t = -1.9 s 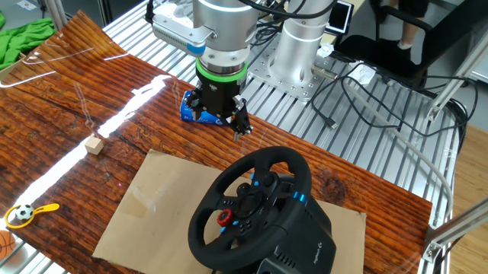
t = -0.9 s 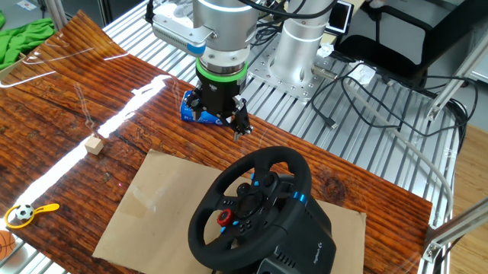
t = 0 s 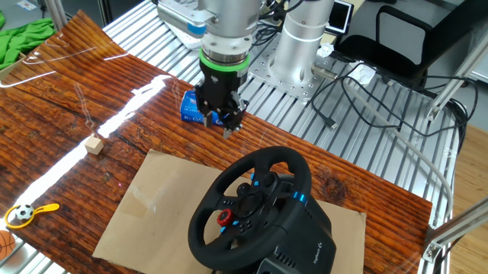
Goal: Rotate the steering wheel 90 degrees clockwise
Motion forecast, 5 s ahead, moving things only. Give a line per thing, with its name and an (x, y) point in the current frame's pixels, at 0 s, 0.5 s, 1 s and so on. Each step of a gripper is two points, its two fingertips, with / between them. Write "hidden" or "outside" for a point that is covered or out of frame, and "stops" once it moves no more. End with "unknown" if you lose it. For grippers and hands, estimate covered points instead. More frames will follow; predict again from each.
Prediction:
black two-finger gripper: (207, 126)/(226, 137) (213, 133)/(219, 136) (214, 135)/(218, 137) (216, 135)/(220, 136) (226, 139)/(230, 141) (238, 141)/(241, 143) (249, 143)/(253, 145) (260, 145)/(264, 148) (260, 150)/(263, 152) (258, 155)/(262, 157) (254, 161)/(257, 164)

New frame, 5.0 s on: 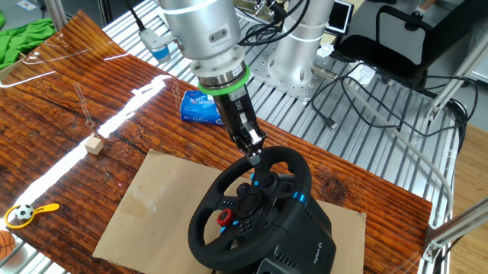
black two-finger gripper: (254, 161)/(257, 164) (257, 158)/(260, 160) (261, 155)/(264, 157) (260, 155)/(263, 157) (258, 157)/(261, 159) (257, 159)/(259, 161) stops

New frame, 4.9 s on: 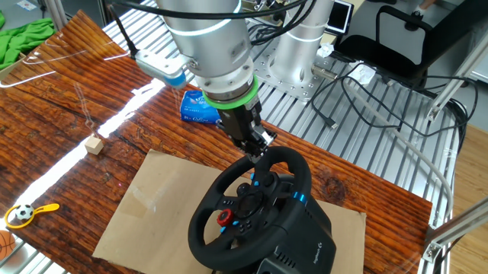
black two-finger gripper: (254, 161)/(258, 162) (254, 160)/(258, 161) (261, 163)/(264, 165) (272, 174)/(276, 175) (275, 185)/(279, 187) (276, 197)/(280, 198) (276, 209)/(279, 210) (270, 217)/(273, 219) (260, 225)/(263, 227) (256, 229)/(259, 232) (251, 232)/(254, 234)

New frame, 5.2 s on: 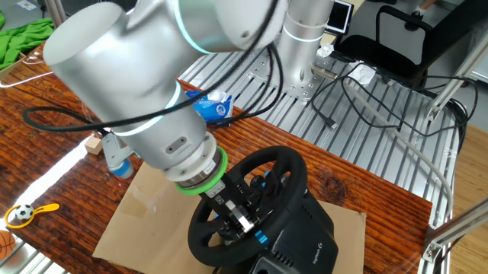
black two-finger gripper: (248, 234)/(251, 236) (242, 233)/(245, 235) (241, 231)/(244, 233) (239, 229)/(242, 232) (238, 226)/(242, 230) (237, 219)/(244, 229) (237, 213)/(246, 228) (233, 209)/(243, 225) (231, 206)/(241, 223) stops

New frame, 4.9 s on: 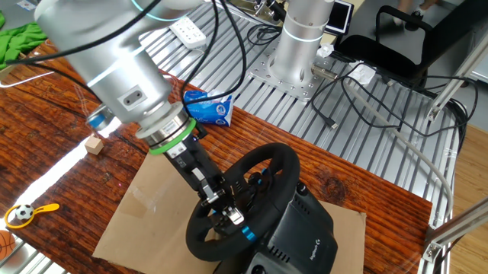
black two-finger gripper: (231, 206)/(241, 223) (226, 205)/(236, 222) (226, 205)/(236, 222) (235, 201)/(244, 219) (242, 198)/(250, 217) (255, 197)/(262, 217) (263, 200)/(269, 215) (270, 204)/(275, 213) (276, 208)/(280, 211) (282, 206)/(285, 208) (285, 200)/(288, 202)

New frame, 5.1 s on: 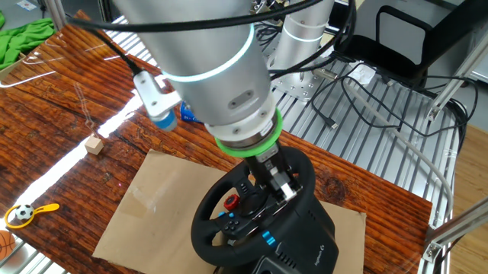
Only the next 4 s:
black two-finger gripper: (286, 199)/(289, 201) (288, 192)/(292, 194) (275, 187)/(279, 189) (253, 185)/(257, 187) (231, 182)/(235, 184) (204, 178)/(208, 180) (201, 182)/(204, 184) stops

